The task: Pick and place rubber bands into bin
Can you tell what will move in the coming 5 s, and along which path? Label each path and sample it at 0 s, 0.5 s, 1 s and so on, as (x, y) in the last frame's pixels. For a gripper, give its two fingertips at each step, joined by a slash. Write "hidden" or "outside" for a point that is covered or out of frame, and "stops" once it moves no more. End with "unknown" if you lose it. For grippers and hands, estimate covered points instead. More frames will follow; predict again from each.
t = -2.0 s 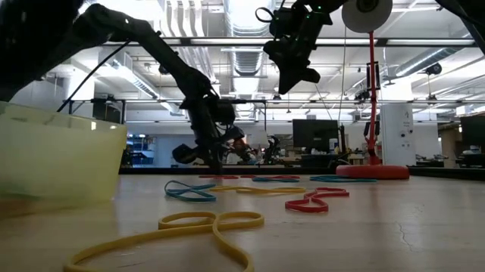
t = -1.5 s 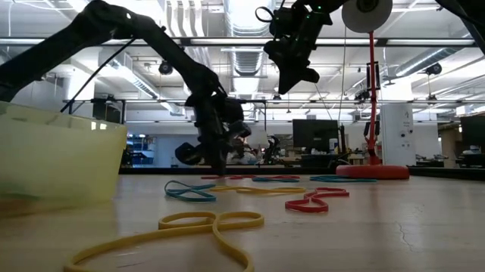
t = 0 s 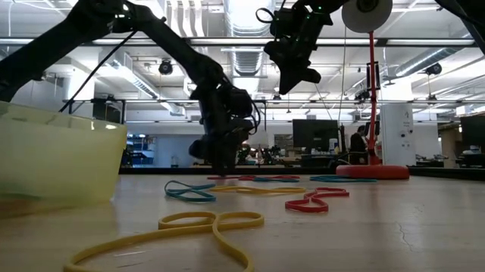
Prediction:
red rubber band: (227, 178) (227, 178) (230, 178) (230, 176) (231, 163) hidden hidden hidden hidden hidden hidden
robot's left gripper: (221, 171)/(227, 168) (216, 179)/(222, 176) (224, 188)/(225, 188) (227, 180)/(227, 180) (229, 151)/(229, 151) (200, 95)/(200, 95) (81, 4)/(81, 4) outside outside outside outside
robot's right gripper: (280, 96)/(280, 96) (280, 96)/(280, 96) (284, 97)/(284, 97) (284, 97)/(284, 97) (284, 97)/(284, 97) (284, 94)/(284, 94) (278, 91)/(278, 91) (281, 93)/(281, 94) (282, 110)/(284, 112) (285, 157)/(280, 154) (285, 178)/(281, 176)

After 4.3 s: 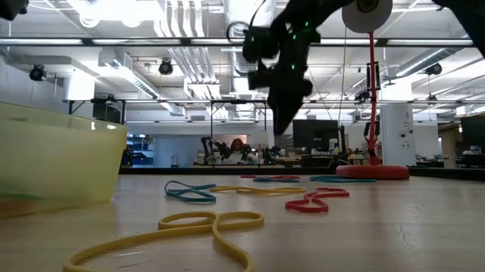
red rubber band: (271, 177) (271, 177) (271, 177) (271, 176) (271, 176) (255, 108) (206, 54) (186, 41) (192, 45) (210, 50) (199, 45)
robot's left gripper: outside outside outside outside outside outside (1, 74)/outside (121, 28)/(125, 12) outside (176, 16)/(175, 2) (194, 27)/(194, 15)
robot's right gripper: (278, 135)/(276, 136) (287, 177)/(284, 175) (282, 180)/(278, 178) (285, 188)/(282, 187) (279, 179)/(279, 179) (264, 108)/(264, 108) (219, 28)/(219, 28) outside outside outside outside

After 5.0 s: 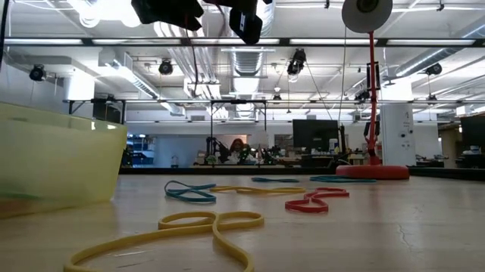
teal rubber band: (190, 191) (190, 191) (190, 191) (190, 191) (190, 191) (191, 191) (191, 191) (178, 126) (137, 19) (117, 40) (114, 38)
robot's left gripper: (194, 27)/(194, 15) (196, 27)/(196, 27) (150, 28)/(150, 28) outside outside outside outside outside outside outside (113, 16)/outside
robot's right gripper: outside outside (218, 25)/(220, 38) (250, 57)/(248, 71) (221, 112)/(214, 118) (187, 173)/(176, 170) (190, 196)/(184, 193) (207, 147)/(207, 147) outside outside (131, 1)/(131, 1)

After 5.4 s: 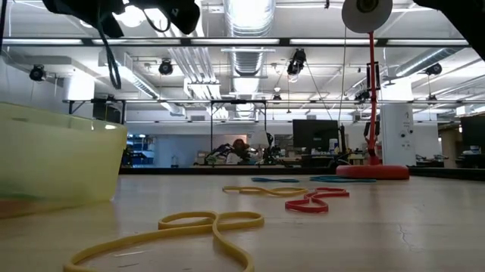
teal rubber band: (110, 45) (110, 44) (32, 24) hidden hidden hidden hidden hidden hidden hidden hidden
blue rubber band: (275, 180) (275, 180) (275, 180) (275, 180) (275, 180) (275, 180) (274, 180) (258, 162) (222, 118) (185, 73) (166, 47)
robot's left gripper: (118, 39)/(118, 17) (122, 39)/(122, 38) (35, 43)/(35, 43) outside outside outside outside outside outside (91, 3)/outside (138, 2)/outside
robot's right gripper: outside/(132, 0) outside/(134, 1) (192, 44)/(194, 57) (246, 110)/(249, 116) (277, 173)/(274, 171) (260, 180)/(257, 177) (271, 194)/(270, 193) (269, 199)/(269, 199) (225, 119)/(225, 119) outside outside

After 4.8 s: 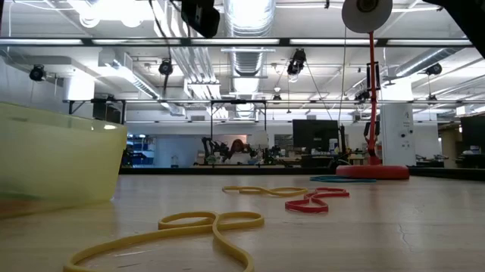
blue rubber band: (163, 47) (164, 47) (144, 51) (146, 76) hidden hidden hidden hidden hidden hidden hidden
yellow rubber band: (265, 191) (265, 191) (265, 191) (265, 191) (265, 191) (265, 191) (265, 191) (265, 191) (213, 132) (135, 56) (95, 54)
robot's left gripper: outside (147, 18)/(144, 5) (164, 25)/(163, 22) (132, 24)/(132, 24) outside outside outside outside outside (48, 8)/outside outside
robot's right gripper: outside outside outside (188, 26)/(191, 34) (236, 51)/(236, 64) (286, 144)/(265, 148) (253, 187)/(250, 177) (258, 210)/(259, 205) (253, 216)/(253, 216) (133, 1)/(133, 1) outside

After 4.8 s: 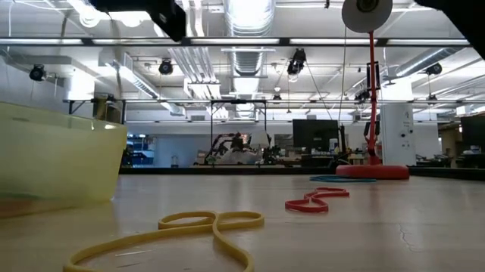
yellow rubber band: (106, 66) (78, 36) (65, 45) (48, 79) (28, 150) (15, 193) (15, 193) (15, 193) (15, 193) (15, 193) (24, 195)
robot's left gripper: outside (59, 14)/outside (64, 12)/outside (48, 10)/outside outside outside outside outside outside outside outside
robot's right gripper: outside outside outside outside outside/(35, 16) (218, 101)/(204, 117) (277, 143)/(256, 152) (269, 209)/(236, 203) (252, 205)/(229, 194) (226, 166)/(214, 156) (217, 165)/(208, 156)

